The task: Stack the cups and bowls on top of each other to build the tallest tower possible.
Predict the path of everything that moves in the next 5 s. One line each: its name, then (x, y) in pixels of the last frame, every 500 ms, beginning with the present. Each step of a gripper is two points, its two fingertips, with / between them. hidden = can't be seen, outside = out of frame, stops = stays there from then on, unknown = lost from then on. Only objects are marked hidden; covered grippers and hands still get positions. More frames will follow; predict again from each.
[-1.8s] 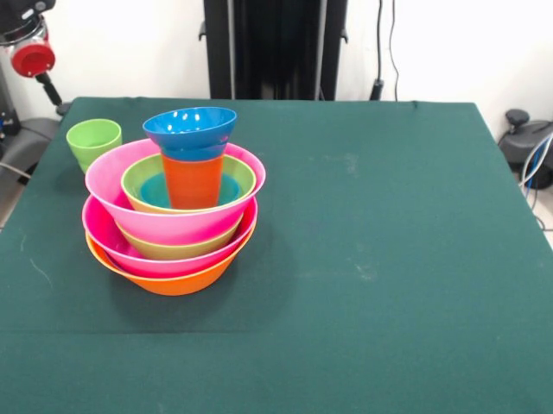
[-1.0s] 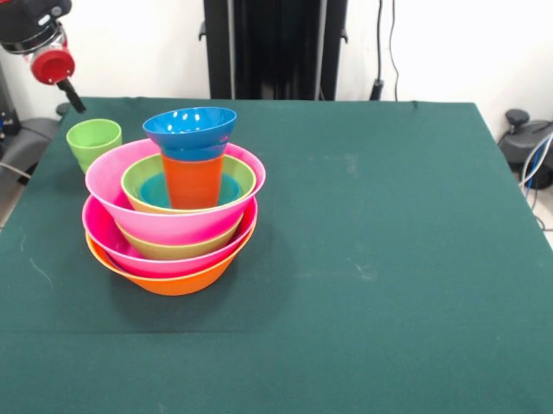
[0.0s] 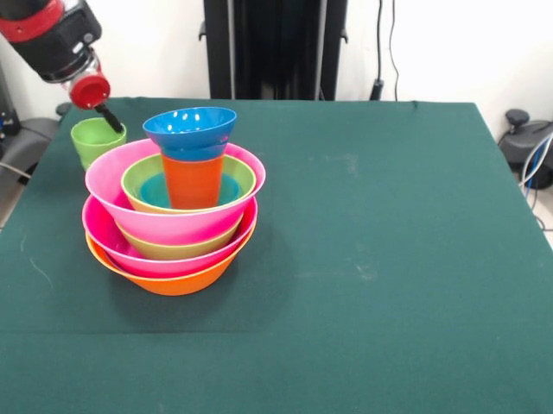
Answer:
green cup: (98, 147) (109, 146) (116, 145) (113, 146) (103, 145) (91, 144) (78, 137) (66, 109) (57, 62) (59, 28) (78, 23)
gripper: (121, 130)/(111, 117) (136, 140)/(126, 127) (118, 136)/(117, 134) (110, 137)/(110, 136) (104, 133)/(104, 133) (90, 128)/(90, 128) (81, 129)/(81, 129) (66, 97)/(66, 97) (57, 42)/(57, 42) (56, 4)/(56, 4) (76, 1)/(76, 1)

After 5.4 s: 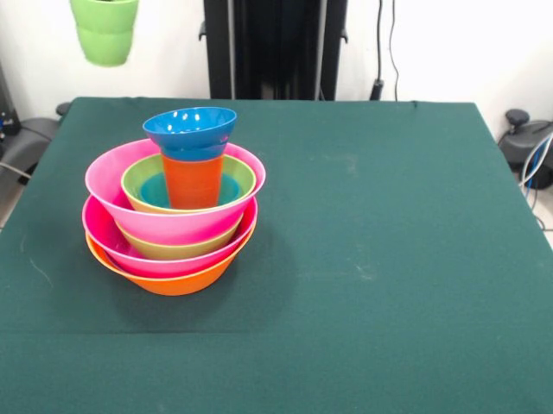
green cup: (105, 26) (157, 22) (194, 32) (212, 43) (198, 52) (170, 33) (164, 29) (162, 29) (159, 34) (155, 42) (160, 51)
gripper: (108, 5)/(108, 5) (159, 4)/(159, 4) (193, 15)/(193, 15) (212, 29)/(212, 29) (196, 37)/(196, 37) (171, 17)/(171, 17) (163, 14)/(163, 14) (165, 13)/(165, 13) (160, 18)/(160, 18) (156, 27)/(156, 27) (160, 36)/(160, 36)

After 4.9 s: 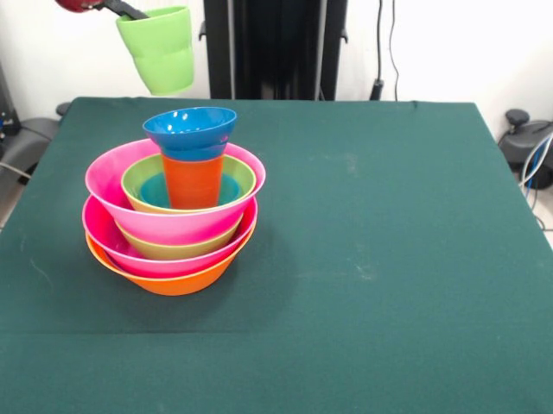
green cup: (158, 49) (168, 59) (178, 67) (180, 68) (175, 69) (191, 102) (210, 103) (211, 103) (209, 106) stops
blue bowl: (190, 133) (190, 133) (190, 133) (190, 133) (190, 133) (194, 128) (206, 121) stops
orange cup: (193, 180) (193, 180) (193, 180) (193, 180) (193, 180) (194, 178) (199, 169) (198, 169) (195, 171) stops
gripper: (160, 36)/(160, 36) (170, 45)/(170, 45) (177, 53)/(177, 53) (177, 54)/(177, 54) (173, 55)/(173, 55) (173, 60)/(162, 63) (171, 67)/(159, 71) (171, 67)/(159, 71) (165, 64)/(154, 68) (127, 21)/(115, 25) outside

